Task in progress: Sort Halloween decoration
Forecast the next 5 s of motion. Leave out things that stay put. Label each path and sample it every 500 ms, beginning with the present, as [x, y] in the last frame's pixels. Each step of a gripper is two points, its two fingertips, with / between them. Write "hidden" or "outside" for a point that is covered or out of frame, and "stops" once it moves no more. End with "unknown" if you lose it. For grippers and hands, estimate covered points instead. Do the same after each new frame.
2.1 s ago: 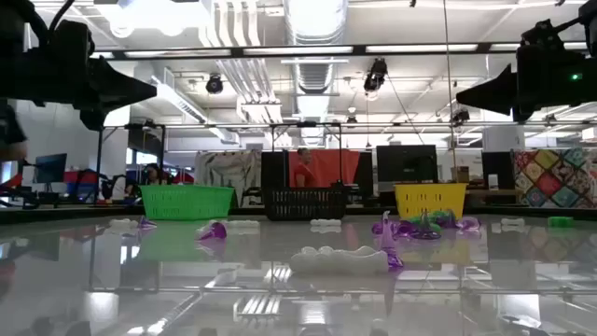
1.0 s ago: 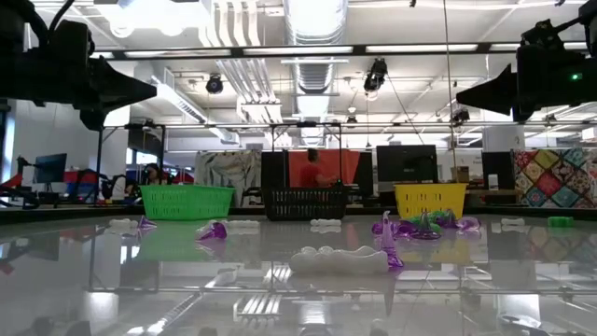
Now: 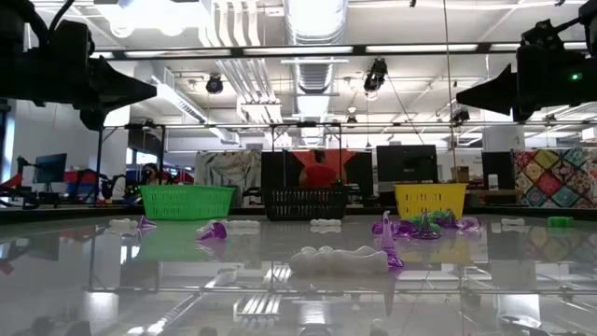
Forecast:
robot's left gripper: [156, 93]/[156, 93] [156, 93]/[156, 93] [156, 93]/[156, 93] [155, 72]/[155, 72] [146, 21]/[146, 21] [167, 32]/[167, 32] [175, 50]/[175, 50] stops
robot's right gripper: [454, 113]/[455, 114] [454, 113]/[455, 114] [454, 113]/[455, 114] [454, 113]/[455, 114] [447, 89]/[447, 93] [439, 109]/[442, 113] [430, 128]/[433, 130] [437, 160]/[436, 161] [471, 207]/[461, 205] [480, 227]/[472, 225] [477, 229]/[473, 228]

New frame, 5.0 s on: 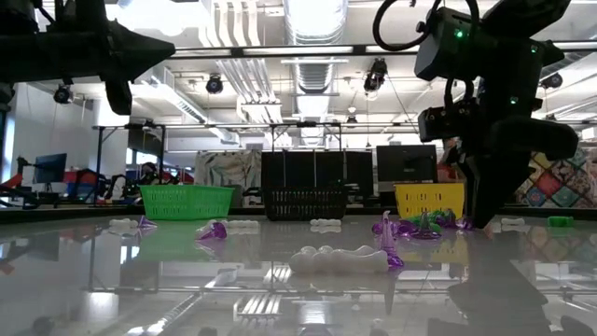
robot's left gripper: [175, 50]/[175, 50] [175, 50]/[175, 50] [175, 50]/[175, 50] [175, 50]/[175, 50] [180, 39]/[180, 39] [190, 41]/[190, 41] [195, 50]/[195, 50] [214, 42]/[214, 42] [224, 112]/[224, 112] [223, 188]/[217, 191] [227, 215]/[220, 222]
robot's right gripper: [477, 229]/[473, 228] [476, 228]/[472, 227] [475, 228]/[474, 228] [468, 185]/[468, 185] [325, 112]/[325, 112] [313, 157]/[314, 157] [305, 139]/[313, 141] [321, 94]/[325, 98] [347, 76]/[348, 83] [359, 85]/[359, 93] [360, 94]/[360, 102]

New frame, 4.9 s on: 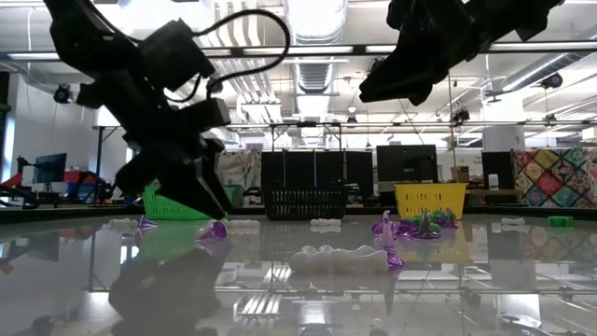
white vampire teeth: [225, 225] [225, 225] [223, 224] [214, 180] [188, 149] hidden hidden hidden hidden hidden hidden
robot's left gripper: [228, 210]/[221, 217] [227, 224]/[221, 230] [219, 227]/[218, 227] [223, 157]/[223, 157] [183, 149]/[183, 149] [191, 165]/[193, 165] [191, 160]/[196, 159] [225, 101]/[227, 99] [239, 78]/[241, 76] [245, 74]/[246, 71] [245, 74]/[247, 72]
robot's right gripper: [360, 93]/[360, 100] [360, 95]/[360, 102] [361, 97]/[361, 104] [362, 99]/[362, 106] [361, 101]/[362, 107] [361, 101]/[362, 107] [361, 101]/[362, 108] [379, 99]/[381, 113] [512, 149]/[522, 161] outside outside

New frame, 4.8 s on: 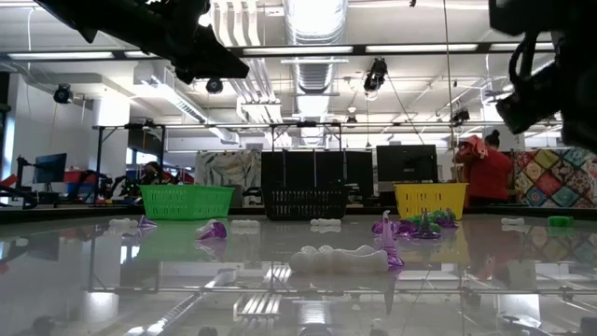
robot's left gripper: [245, 74]/[247, 72] [246, 73]/[247, 70] [246, 72]/[248, 69] [247, 70]/[248, 67] [247, 70]/[248, 67] [249, 78]/[250, 75] [247, 110]/[246, 106] [255, 129]/[253, 125] [213, 125]/[209, 118] [120, 188]/[115, 185] [121, 194]/[113, 195]
robot's right gripper: outside outside [567, 197]/[566, 197] [358, 86]/[358, 86] [308, 133]/[308, 133] [309, 154]/[314, 156] [312, 104]/[318, 110] [337, 59]/[337, 67] [354, 66]/[352, 73] stops

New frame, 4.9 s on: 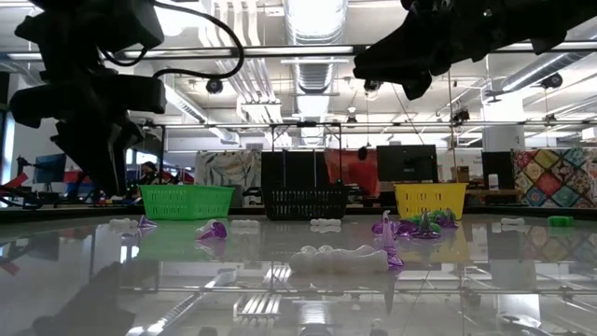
white vampire teeth: [124, 225] [124, 225] [124, 225] [124, 223] [132, 196] [182, 149] hidden hidden hidden hidden hidden
robot's left gripper: [120, 194]/[113, 194] [127, 202]/[119, 205] [127, 218]/[118, 223] [123, 226]/[119, 229] [123, 198]/[123, 198] [191, 127]/[191, 127] [190, 179]/[190, 179] [192, 182]/[193, 183] [204, 152]/[207, 151] [225, 88]/[225, 83] [227, 85]/[227, 80]
robot's right gripper: [353, 66]/[352, 74] [353, 67]/[352, 75] [354, 69]/[353, 77] [354, 69]/[353, 77] [354, 69]/[353, 76] [352, 71]/[352, 77] [345, 91]/[347, 94] [343, 97]/[347, 99] [339, 95]/[342, 101] [449, 149]/[458, 156] [533, 167]/[536, 170]

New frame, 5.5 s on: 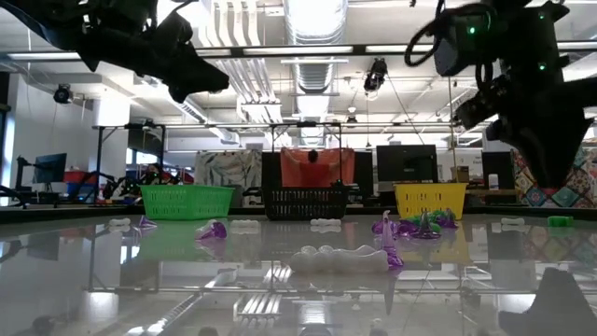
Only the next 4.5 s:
green vampire teeth: [561, 221] [561, 221] [561, 221] [561, 221] [546, 199] [538, 203] [532, 215] [530, 221] [531, 222] [515, 194]
robot's right gripper: [559, 189]/[549, 189] [582, 207]/[557, 203] [588, 218]/[564, 212] [581, 227]/[570, 223] [568, 199]/[568, 199] [461, 129]/[461, 129] [485, 167]/[486, 167] [525, 208]/[537, 206] [526, 221]/[534, 220] [528, 207]/[528, 207]

